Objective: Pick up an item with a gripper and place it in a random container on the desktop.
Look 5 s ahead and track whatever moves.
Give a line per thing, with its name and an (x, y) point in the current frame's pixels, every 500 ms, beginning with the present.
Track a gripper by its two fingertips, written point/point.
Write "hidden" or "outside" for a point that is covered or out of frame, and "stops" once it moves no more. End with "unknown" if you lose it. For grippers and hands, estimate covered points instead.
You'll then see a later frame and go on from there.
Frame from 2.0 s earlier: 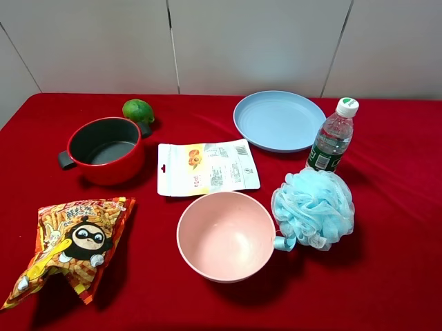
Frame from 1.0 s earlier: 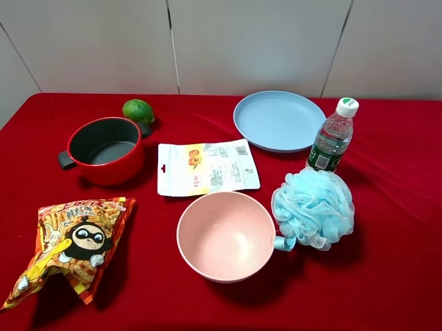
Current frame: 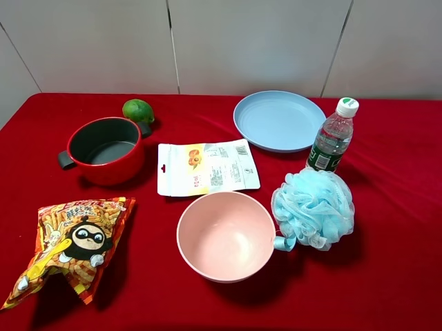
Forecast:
light blue bath pouf: (313, 209) (313, 209) (313, 209) (313, 209) (313, 209) (313, 210) (312, 212) (310, 215) (307, 218) stops
black robot gripper: outside outside (394, 148)/(441, 166) (341, 159)/(418, 173) (313, 170)/(383, 183) (300, 183)/(362, 198) (290, 193)/(348, 208) (286, 201)/(344, 214) (289, 207)/(330, 215) (294, 208)/(323, 214) (297, 206)/(327, 213)

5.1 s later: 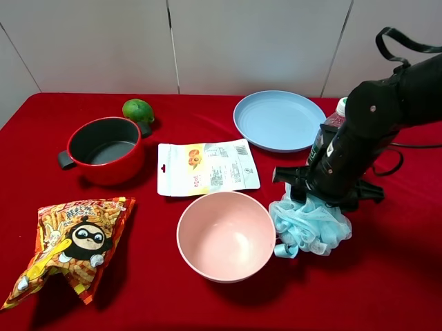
light blue bath pouf: (310, 219) (317, 216) (328, 207) (339, 199) (342, 194) (323, 199) (289, 202) (253, 209) (237, 218) (233, 225) (222, 237)
black robot gripper: (298, 206)/(327, 212) (307, 199)/(338, 205) (316, 190)/(350, 197) (325, 180)/(362, 188) (328, 174)/(367, 182) (310, 177)/(350, 186) (279, 180)/(317, 188) (245, 188)/(280, 194) (228, 198)/(260, 202) (223, 201)/(265, 200) (217, 199)/(278, 188)

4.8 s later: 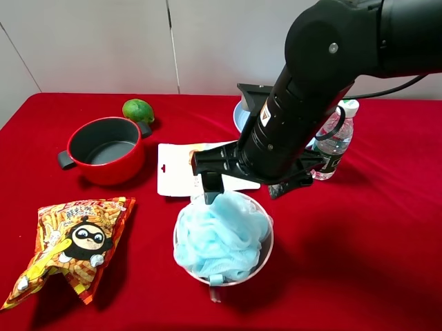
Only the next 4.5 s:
black robot gripper: (211, 203)/(272, 197) (228, 192)/(288, 174) (245, 180)/(303, 151) (288, 199)/(328, 163) (313, 228)/(344, 191) (327, 245)/(354, 207) outside outside outside outside

